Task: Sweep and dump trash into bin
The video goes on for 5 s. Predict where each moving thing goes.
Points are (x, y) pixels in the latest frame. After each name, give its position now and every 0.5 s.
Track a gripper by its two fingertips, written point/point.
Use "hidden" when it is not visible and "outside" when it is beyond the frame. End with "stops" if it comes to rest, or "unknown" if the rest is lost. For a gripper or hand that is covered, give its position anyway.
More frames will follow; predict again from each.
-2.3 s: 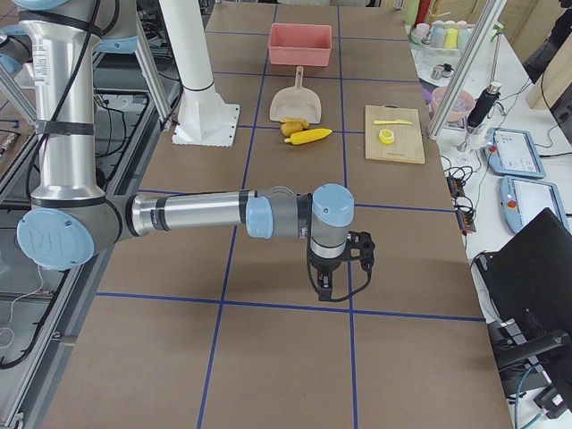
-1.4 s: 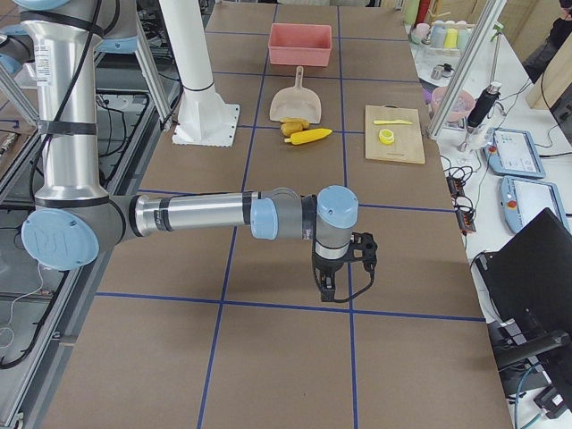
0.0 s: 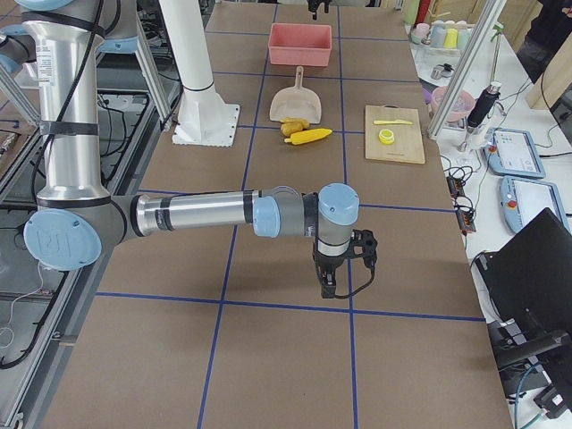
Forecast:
beige hand brush with black bristles: hidden hidden (307, 214) (307, 214) (307, 214) (307, 214) (307, 214) (307, 214) (307, 214) (312, 204) (319, 186)
robot's left gripper: (323, 19)/(312, 25) (322, 33)/(307, 38) (313, 52)/(296, 54) (306, 63)/(288, 64) (308, 69)/(291, 70) (311, 75)/(293, 76) (307, 81)/(290, 82) stops
robot's right gripper: (323, 264)/(326, 294) (324, 258)/(327, 289) (329, 230)/(332, 259) (312, 191)/(317, 215) (291, 181)/(297, 202) (280, 192)/(284, 212) (278, 201)/(282, 221) (278, 202)/(280, 221) (278, 207)/(279, 221) (279, 211)/(280, 217) (281, 197)/(282, 203)

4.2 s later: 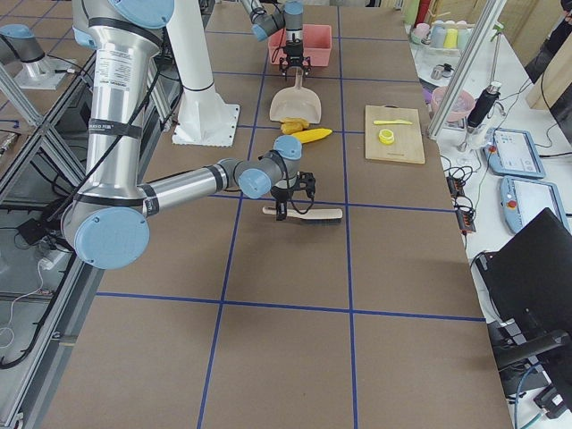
beige hand brush with black bristles: (307, 214) (315, 197) (322, 179) (324, 162) (312, 149) (305, 143) (300, 141) (296, 139) (295, 134) (294, 128) (294, 122)
yellow toy corn cob: (309, 136) (309, 136) (309, 136) (309, 136) (309, 136) (310, 136) (310, 136) (311, 136) (311, 132) (310, 128) (309, 123)
brown toy potato: (291, 129) hidden hidden hidden (291, 129) (291, 128) (291, 128) (291, 128) (290, 124) (288, 118) (286, 113)
tan toy ginger root: (296, 122) hidden hidden hidden (296, 122) (296, 122) (296, 122) (296, 122) (296, 119) (296, 114) (296, 110)
robot's right gripper: (278, 208)/(279, 220) (279, 208)/(280, 214) (288, 187)/(289, 193) (297, 160)/(298, 165) (284, 146)/(285, 151) (268, 143)/(269, 147) (270, 145)/(271, 148) (271, 140)/(271, 144) (269, 132)/(269, 136) (270, 127)/(270, 131) (270, 118)/(270, 122)

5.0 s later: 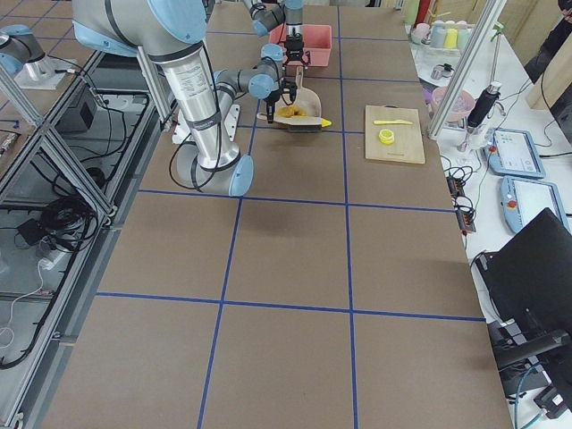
beige hand brush with black bristles: (294, 122) (294, 116) (295, 110) (294, 106) (292, 108) (291, 110) (298, 116) (305, 122) (309, 125) (309, 121) (306, 115)
yellow toy corn cob: (309, 122) (309, 118) (309, 114) (309, 111) (310, 112) (310, 113) (309, 112) (308, 111) (307, 110) (305, 109) (302, 106)
robot's right gripper: (270, 118)/(270, 122) (267, 112)/(267, 117) (269, 104)/(268, 109) (270, 96)/(269, 101) (267, 99)/(266, 104) (262, 99)/(261, 104) (269, 103)/(268, 108) (277, 120)/(277, 125) (286, 126)/(287, 129) (286, 120)/(287, 124) (282, 113)/(283, 117)

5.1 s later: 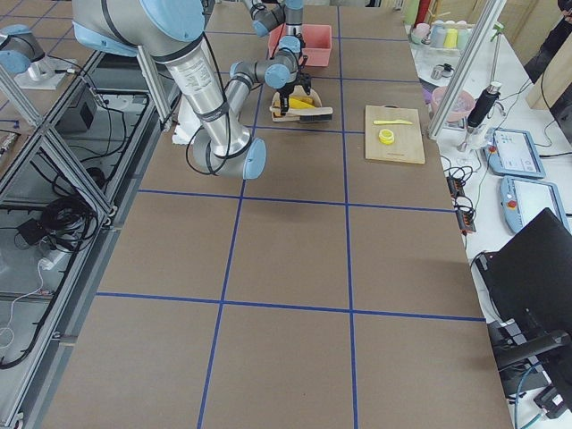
beige hand brush with black bristles: (306, 114) (307, 111) (309, 108) (313, 117) (321, 134) (326, 157) (328, 189) (326, 216) (314, 229) (302, 242) (297, 249)
beige dustpan: (297, 100) (297, 100) (297, 99) (301, 95) (308, 86) (314, 70) (321, 39) (323, 16) (314, 15) (305, 14) (303, 10)
yellow toy corn cob: (301, 105) (301, 104) (300, 103) (306, 100) (315, 94) (323, 77) (327, 44) (329, 19) (319, 17) (310, 16) (308, 30)
brown toy potato: (282, 108) (282, 109) (282, 109) hidden hidden hidden hidden (313, 25) (304, 24) (295, 23) hidden
tan toy ginger root: (299, 100) (299, 99) (299, 99) (304, 95) (311, 88) (317, 71) (322, 39) (323, 14) (312, 12) (302, 9) hidden
robot's left gripper: (295, 80)/(289, 80) (295, 79)/(289, 80) (295, 78)/(289, 78) (296, 77)/(289, 77) (299, 74)/(293, 74) (308, 57)/(302, 58) (310, 23)/(304, 24) (295, 2)/(291, 3) (282, 2)/(278, 3) outside outside
robot's right gripper: (282, 110)/(283, 114) (282, 106)/(282, 110) (284, 104)/(284, 108) (285, 110)/(285, 115) (293, 130)/(293, 135) (298, 156)/(299, 161) (297, 190)/(298, 195) (293, 220)/(293, 226) (281, 231)/(280, 237) (271, 235)/(271, 242) (265, 246)/(265, 253)

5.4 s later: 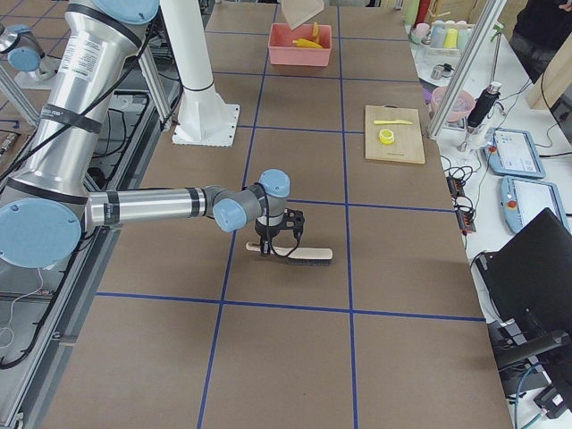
beige dustpan: (302, 6) (305, 6) (306, 15) (304, 39) (303, 62) (304, 75) (306, 88) (306, 99) stops
yellow toy corn cob: (308, 45) (313, 39) (316, 35) stops
robot's left gripper: outside outside outside (298, 5)/(291, 6) (311, 44)/(305, 44) (314, 65)/(308, 64) (316, 74)/(309, 73) (314, 78)/(307, 77) (316, 78)/(303, 76) (328, 61)/(310, 62) (326, 27)/(313, 31)
robot's right gripper: (264, 248)/(264, 255) (264, 245)/(263, 258) (269, 233)/(268, 255) (292, 230)/(288, 255) (312, 241)/(308, 268) (320, 251)/(317, 280) (326, 256)/(322, 285) (325, 261)/(320, 292) (322, 270)/(316, 301) (324, 279)/(320, 310) (329, 268)/(326, 299)

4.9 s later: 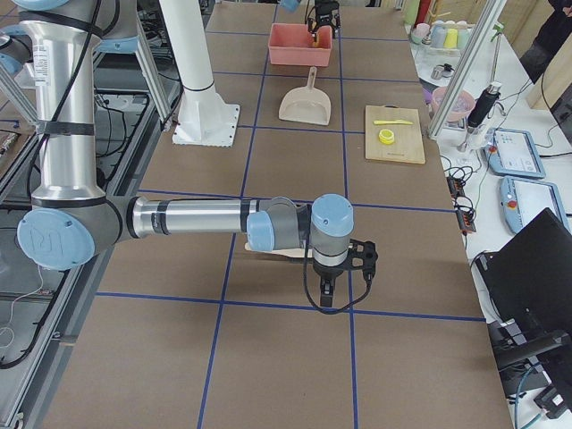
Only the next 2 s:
robot's left gripper: (329, 36)/(314, 39) (312, 0)/(307, 6) outside outside outside

